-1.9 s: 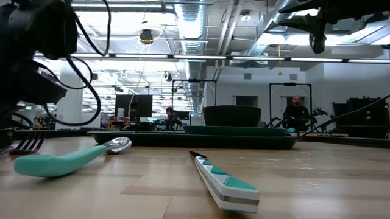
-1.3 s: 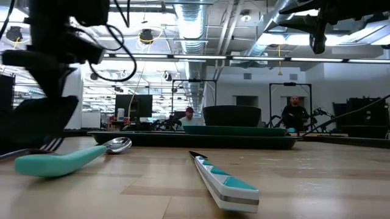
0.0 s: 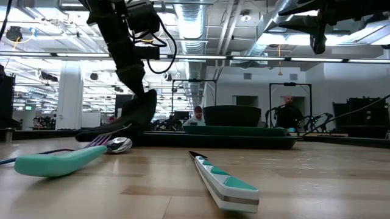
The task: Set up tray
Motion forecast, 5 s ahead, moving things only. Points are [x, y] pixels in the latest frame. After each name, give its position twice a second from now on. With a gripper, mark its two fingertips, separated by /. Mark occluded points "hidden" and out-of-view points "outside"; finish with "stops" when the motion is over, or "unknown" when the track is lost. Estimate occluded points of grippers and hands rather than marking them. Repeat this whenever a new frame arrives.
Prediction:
black cloth napkin: [125, 121] [139, 121] [155, 120] [159, 123] [162, 123] hidden hidden hidden hidden hidden hidden
robot's left gripper: [145, 99]/[145, 99] [147, 106]/[147, 106] [163, 107]/[163, 107] [164, 117]/[164, 117] [167, 116]/[166, 117] [164, 112]/[163, 116] [140, 94]/[143, 93] [97, 79]/[106, 76] [61, 104]/[76, 99] [54, 120]/[68, 115] [39, 160]/[51, 158]
robot's right gripper: [278, 16]/[278, 25] [278, 16]/[278, 25] [277, 18]/[278, 27] [277, 18]/[278, 27] [277, 18]/[278, 27] [277, 18]/[278, 26] [280, 18]/[279, 27] [291, 14]/[288, 25] [295, 12]/[292, 23] [297, 11]/[294, 23] [312, 15]/[307, 27]

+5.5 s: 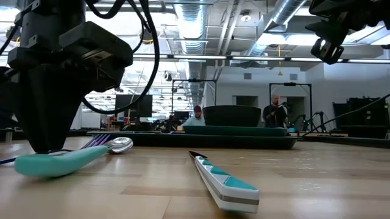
purple metal fork: [64, 149] [52, 148] [50, 148] [53, 133] [64, 97] [76, 61] [112, 92] [141, 118] [142, 129] [143, 131] hidden
robot's left gripper: [36, 156]/[47, 155] [42, 134]/[54, 133] [22, 138]/[34, 139] [12, 165]/[24, 166] [18, 166]/[19, 166] [91, 69]/[91, 68] [132, 79]/[132, 79] [143, 125]/[143, 125] [144, 128]/[144, 128] [147, 131]/[147, 131] [145, 131]/[148, 131]

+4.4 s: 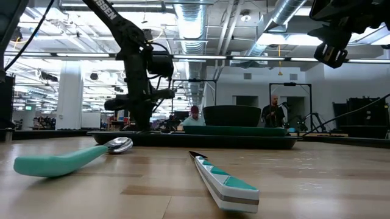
spoon with teal handle: [70, 159] [70, 159] [70, 159] [70, 159] [70, 159] [69, 159] [62, 158] [66, 130] [117, 65] [145, 68] [148, 113]
robot's left gripper: [146, 131]/[146, 131] [145, 131]/[148, 131] [147, 123]/[150, 123] [150, 65]/[154, 62] [97, 63]/[116, 56] [89, 132]/[119, 127] [64, 172]/[95, 171] [73, 163]/[80, 163] [128, 63]/[133, 63] [151, 72]/[154, 72] [149, 121]/[152, 120]
robot's right gripper: [314, 21]/[309, 34] [314, 21]/[309, 34] [314, 21]/[309, 34] [318, 31]/[314, 42] [323, 39]/[319, 50] [323, 38]/[319, 50] [323, 38]/[319, 50] [323, 38]/[319, 50] [325, 36]/[321, 48] stops

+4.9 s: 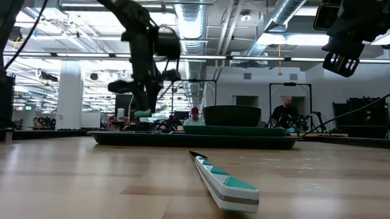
knife with white and teal handle: [225, 184] [225, 184] [225, 184] [225, 184] [225, 184] [225, 184] [225, 184] [225, 184] [254, 186] [293, 188] [284, 187]
robot's left gripper: [149, 114]/[152, 114] [157, 135]/[160, 134] [156, 133]/[159, 133] [151, 134]/[160, 133] [171, 98]/[179, 95] [177, 45]/[193, 36] [195, 84]/[222, 73] [183, 154]/[218, 146] [194, 152]/[226, 143] [205, 212]/[243, 204] [190, 214]/[227, 208]
robot's right gripper: [328, 36]/[324, 48] [328, 36]/[324, 48] [327, 36]/[324, 48] [327, 36]/[324, 48] [327, 36]/[324, 48] [335, 46]/[332, 58] [340, 46]/[336, 58] [348, 44]/[343, 56] [348, 43]/[342, 56] [346, 41]/[341, 54] [343, 37]/[338, 50]

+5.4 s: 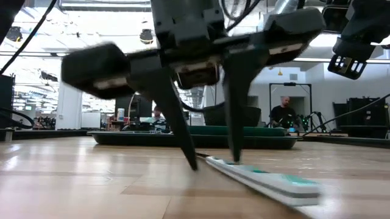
knife with white and teal handle: [264, 181] [260, 180] [262, 180] [259, 181] [215, 182] [147, 151] [139, 88] [161, 85] [165, 99] [164, 116] [163, 130]
robot's left gripper: [205, 169]/[238, 162] [224, 156]/[259, 146] [229, 181]/[264, 171] [204, 190]/[238, 182] [204, 192]/[212, 190] [153, 155]/[156, 155] [139, 85]/[141, 85] [164, 89]/[165, 90] [170, 92]/[171, 92] [165, 118]/[166, 118] [165, 130]/[166, 130]
robot's right gripper: [343, 37]/[338, 50] [346, 36]/[340, 49] [347, 35]/[341, 49] [348, 36]/[341, 49] [347, 35]/[341, 48] [347, 36]/[341, 49] [348, 36]/[341, 49] [352, 42]/[345, 54] [353, 44]/[347, 57] [350, 42]/[345, 55] [342, 43]/[338, 56]

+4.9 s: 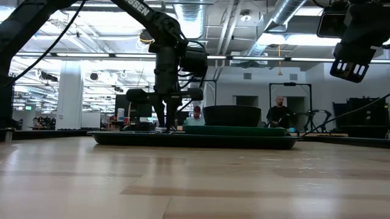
robot's left gripper: [165, 130]/[166, 130] [165, 130]/[168, 130] [164, 130]/[168, 130] [164, 130]/[168, 130] [168, 126]/[172, 125] [186, 82]/[190, 81] [189, 60]/[193, 59] [191, 50]/[194, 49] [199, 23]/[202, 20] outside outside
robot's right gripper: [343, 44]/[339, 57] [341, 42]/[336, 54] [340, 42]/[336, 54] [307, 65]/[306, 72] [307, 69]/[306, 76] [309, 47]/[304, 54] [318, 20]/[312, 28] [317, 45]/[310, 50] stops

